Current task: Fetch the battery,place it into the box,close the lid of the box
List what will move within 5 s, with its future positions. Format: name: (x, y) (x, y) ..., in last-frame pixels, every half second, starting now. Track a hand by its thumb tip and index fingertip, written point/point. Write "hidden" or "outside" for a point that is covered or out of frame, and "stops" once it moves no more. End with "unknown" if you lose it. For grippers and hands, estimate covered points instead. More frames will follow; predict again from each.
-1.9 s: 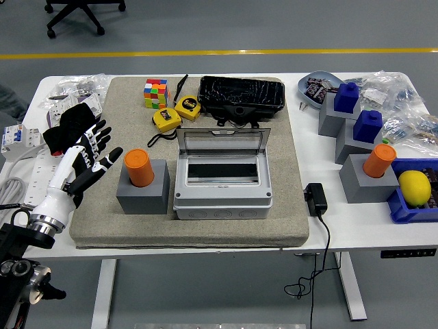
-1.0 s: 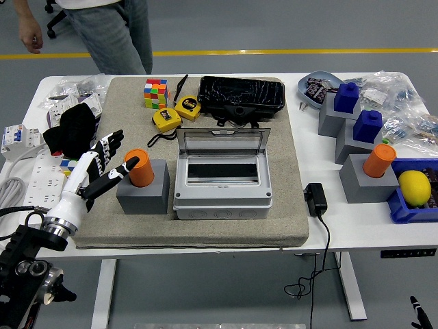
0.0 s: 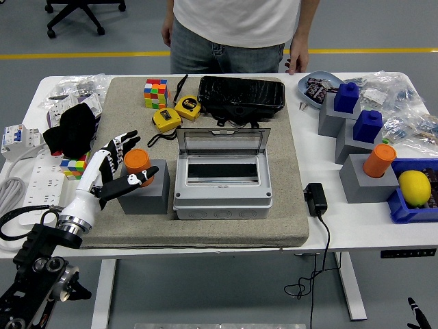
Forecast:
orange cylindrical battery: (139, 168) (139, 168) (139, 168) (139, 168) (140, 168) (141, 168) (141, 170) (140, 171) (137, 170) (129, 163) (133, 151)
left robot hand: (157, 169)/(136, 132) (152, 162)/(131, 132) (162, 165)/(142, 132) (171, 166)/(151, 131) (173, 169)/(159, 142) (175, 168)/(159, 149) (176, 168)/(156, 156) (176, 168)/(154, 159) (173, 166)/(151, 156) (166, 154)/(142, 146) (173, 148)/(148, 134)
human hand on the left: (172, 41)/(171, 47) (183, 44)/(183, 51) (185, 47)/(185, 53) (185, 47)/(185, 53) (185, 47)/(185, 53) (185, 47)/(184, 53) (185, 47)/(184, 53) (185, 47)/(184, 53) (185, 47)/(184, 53) (182, 42)/(181, 50) (166, 43)/(165, 50)

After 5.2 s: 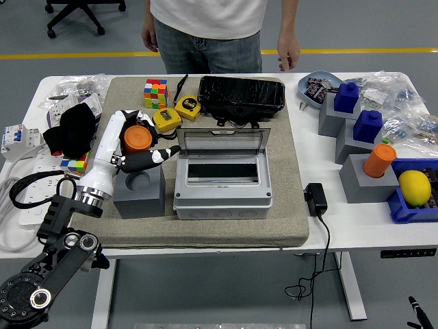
orange cylindrical battery: (139, 146) (178, 156) (205, 167) (212, 167) (213, 165) (216, 167) (216, 169) (214, 172) (210, 177) (205, 177) (203, 177)
left robot hand: (180, 148)/(155, 130) (221, 167)/(198, 141) (249, 180)/(227, 151) (256, 179)/(235, 151) (256, 178)/(235, 151) (259, 182)/(238, 154) (259, 187)/(239, 157) (260, 189)/(242, 157) (261, 189)/(249, 158) (265, 192)/(258, 161) (271, 197)/(267, 162)
human hand on the left: (157, 45)/(156, 52) (149, 47)/(150, 54) (148, 44)/(149, 50) stops
human hand on the right: (280, 60)/(285, 70) (238, 77)/(242, 85) (208, 112)/(211, 127) (208, 115)/(212, 128) (207, 114)/(212, 128) (207, 113)/(212, 129) stops

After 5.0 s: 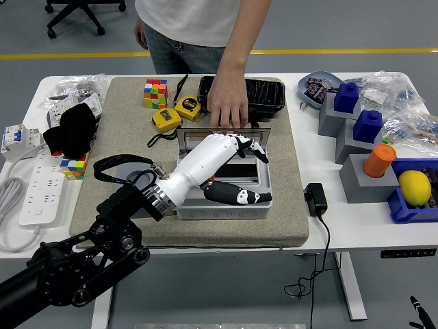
orange cylindrical battery: (203, 177) (203, 177) (204, 176) (227, 171) hidden hidden hidden hidden hidden hidden hidden
transparent hinged box lid: (223, 141) (223, 141) (223, 141) (223, 141) (223, 141) (223, 141) (223, 141) (223, 142) (223, 148) (224, 159) (223, 169)
left robot hand: (271, 197)/(267, 162) (258, 169)/(253, 113) (241, 139)/(232, 90) (239, 134)/(227, 85) (233, 138)/(219, 95) (225, 149)/(212, 114) (227, 153)/(211, 127) (232, 155)/(215, 130) (237, 166)/(221, 139) (239, 176)/(223, 149) (213, 146)/(201, 123)
human hand on the left: (146, 43)/(147, 50) (162, 34)/(164, 42) (195, 13)/(195, 20) outside (188, 22)/(187, 29) (165, 31)/(166, 38) (164, 37)/(164, 44) (170, 37)/(170, 44) (176, 35)/(176, 41) (179, 33)/(179, 40) outside
human hand on the right: (209, 111)/(214, 130) (302, 125)/(307, 137) (207, 163)/(214, 189) (235, 180)/(235, 194) (229, 117)/(238, 127) (216, 118)/(217, 143) (215, 116)/(216, 144) (217, 116)/(217, 144) (218, 118)/(217, 143) (217, 120)/(218, 143) (175, 92)/(179, 108)

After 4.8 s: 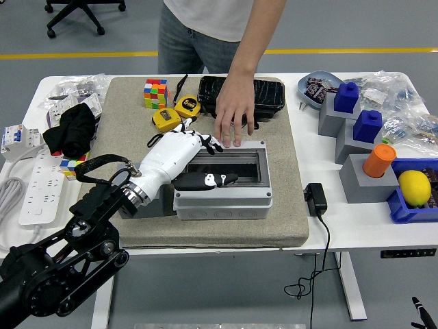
left robot hand: (237, 177)/(222, 150) (175, 101)/(170, 83) (76, 71)/(87, 58) (69, 108)/(86, 103) (81, 113)/(100, 109) (90, 116)/(109, 114) (95, 119)/(114, 118) (96, 118)/(115, 117) (95, 116)/(114, 116) (94, 114)/(113, 114) (94, 112)/(112, 112)
right robot hand: (412, 324)/(413, 298) (410, 326)/(411, 300) (419, 325)/(420, 299) (422, 328)/(424, 312) (427, 328)/(429, 316) (423, 328)/(424, 308) (429, 316)/(413, 300) (434, 326)/(414, 311) (435, 328)/(415, 316) (437, 328)/(419, 322) (437, 328)/(423, 326)
human hand on the right: (217, 119)/(218, 143) (112, 52)/(121, 56) outside outside outside outside outside outside outside outside outside

